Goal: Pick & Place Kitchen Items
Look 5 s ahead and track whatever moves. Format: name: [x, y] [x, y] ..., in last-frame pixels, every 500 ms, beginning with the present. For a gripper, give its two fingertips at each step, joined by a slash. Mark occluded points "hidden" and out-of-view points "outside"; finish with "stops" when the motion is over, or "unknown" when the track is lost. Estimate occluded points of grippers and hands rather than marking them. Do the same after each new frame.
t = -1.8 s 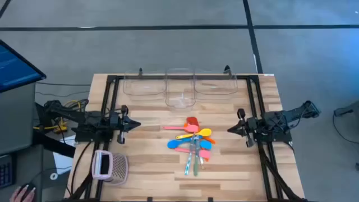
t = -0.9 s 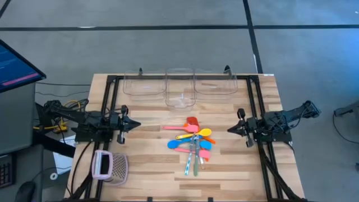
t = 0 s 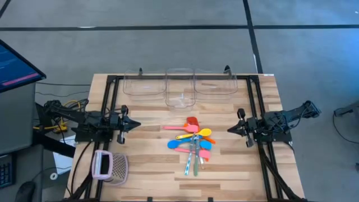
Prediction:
robot's left gripper: [141, 124]/[141, 124] [141, 124]/[141, 124] [141, 124]/[141, 124] [141, 124]/[141, 124] [141, 124]/[141, 124] [141, 124]/[141, 124] [141, 124]/[141, 124] [141, 124]/[141, 124] [138, 120]/[138, 120] [149, 119]/[149, 119] [175, 111]/[175, 111]

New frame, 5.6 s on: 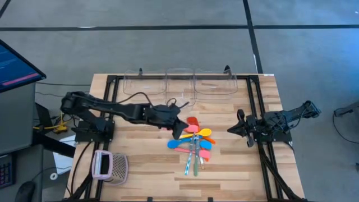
robot's left gripper: [188, 126]/[188, 126] [190, 149]/[190, 149] [196, 158]/[196, 159] [189, 154]/[189, 154] [201, 152]/[201, 152] [196, 156]/[196, 156] [202, 153]/[202, 153] [190, 154]/[190, 154] [187, 155]/[189, 157] stops

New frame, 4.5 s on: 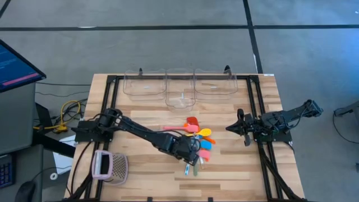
knife with blue patterned handle: [190, 155] [190, 155] [190, 155] [190, 155] [191, 153] [190, 144] [185, 128] [186, 116] [185, 98] [183, 80] [183, 80]
robot's left gripper: [185, 154]/[190, 157] [186, 156]/[191, 158] [187, 154]/[192, 157] [189, 155]/[192, 157] [190, 155]/[190, 155] [192, 144]/[192, 144] [187, 128]/[187, 128] [189, 118]/[189, 118] [189, 95]/[189, 95] [184, 80]/[184, 80] [184, 82]/[184, 83]

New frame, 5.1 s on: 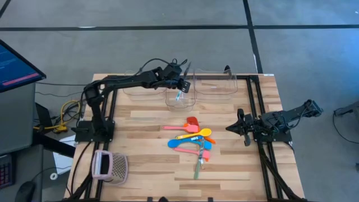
knife with blue patterned handle: [183, 81] [183, 85] [171, 78] [152, 76] [144, 78] [144, 82] [146, 84] [147, 86] stops
robot's left gripper: [184, 84]/[184, 84] [184, 87]/[184, 87] [171, 77]/[171, 78] [150, 76]/[150, 76] [142, 80]/[142, 80] [146, 82]/[146, 82] [144, 87]/[144, 87] [145, 83]/[147, 85] [149, 79]/[149, 79] [154, 74]/[154, 74] [174, 105]/[174, 105]
robot's right gripper: [226, 129]/[226, 129] [226, 129]/[226, 129] [226, 129]/[226, 129] [225, 123]/[225, 123] [225, 122]/[225, 121] [226, 117]/[226, 117] stops

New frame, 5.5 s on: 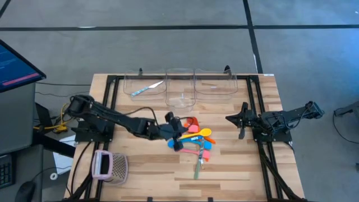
robot's left gripper: [188, 130]/[188, 130] [195, 150]/[195, 150] [192, 160]/[192, 160] [197, 162]/[197, 162] [197, 161]/[197, 161] [199, 155]/[199, 155] [201, 151]/[201, 152] [194, 146]/[194, 147] [175, 139]/[175, 139] [164, 134]/[164, 134] [164, 132]/[164, 132]
robot's right gripper: [226, 117]/[226, 117] [225, 120]/[225, 120] [225, 126]/[225, 126] [223, 133]/[223, 133] [220, 139]/[220, 139] [218, 141]/[218, 141] [218, 146]/[218, 146] [209, 149]/[209, 149] [201, 151]/[201, 151] [197, 164]/[197, 164] [199, 161]/[199, 161]

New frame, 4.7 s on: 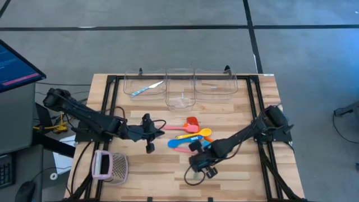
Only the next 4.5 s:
robot's right gripper: [197, 162]/[197, 162] [198, 160]/[198, 160] [200, 162]/[197, 158] [200, 160]/[196, 155] [201, 160]/[197, 155] [201, 159]/[197, 154] [199, 157]/[195, 152] [200, 158]/[195, 152] [200, 161]/[196, 156] [201, 162]/[197, 157]

